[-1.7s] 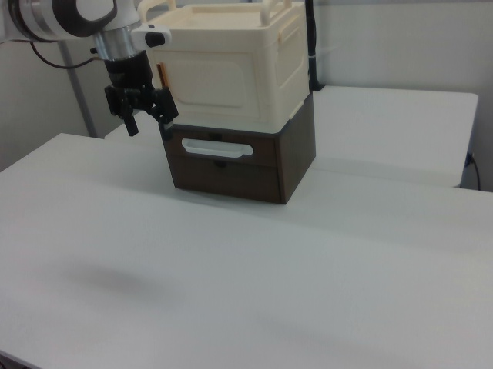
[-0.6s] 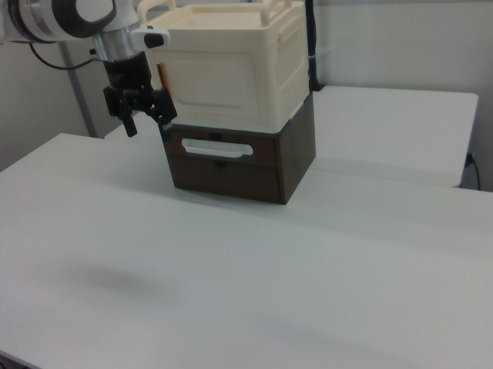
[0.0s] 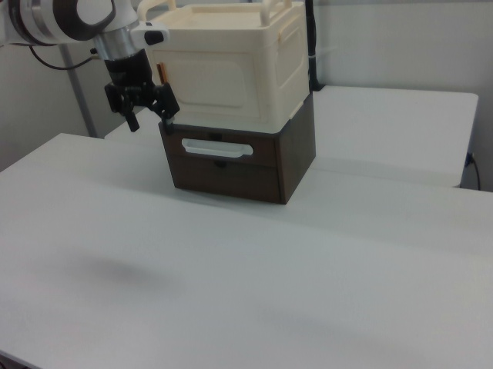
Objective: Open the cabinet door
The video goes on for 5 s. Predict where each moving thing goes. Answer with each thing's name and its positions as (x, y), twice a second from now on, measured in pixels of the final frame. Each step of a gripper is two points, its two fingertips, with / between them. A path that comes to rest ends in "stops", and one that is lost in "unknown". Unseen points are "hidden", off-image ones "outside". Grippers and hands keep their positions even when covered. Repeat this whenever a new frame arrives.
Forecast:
gripper: (170, 134)/(138, 132) (174, 120)/(142, 118) (176, 90)/(145, 89) (179, 80)/(149, 79) (178, 76)/(152, 75) (175, 80)/(154, 81) (171, 78)/(155, 79) (170, 77)/(160, 78) (166, 78)/(161, 78) (158, 86)/(153, 87) (166, 102)/(144, 103)

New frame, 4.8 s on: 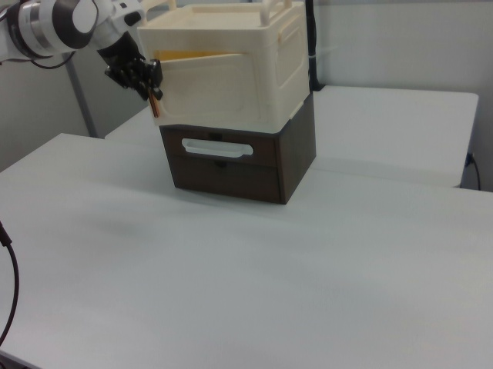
cream cabinet door with copper handle: (202, 90) (201, 91) (200, 92) (200, 93) (200, 93) (200, 93) (210, 98) (227, 105) (242, 112) (227, 111) (245, 112)
gripper: (160, 97)/(149, 97) (161, 93)/(130, 94) (150, 55)/(118, 57) (148, 41)/(116, 43) (153, 52)/(121, 54) (157, 63)/(126, 65) (176, 83)/(145, 85) (195, 98)/(161, 101) (193, 111)/(159, 113) (197, 127)/(162, 126) (195, 135)/(161, 133)

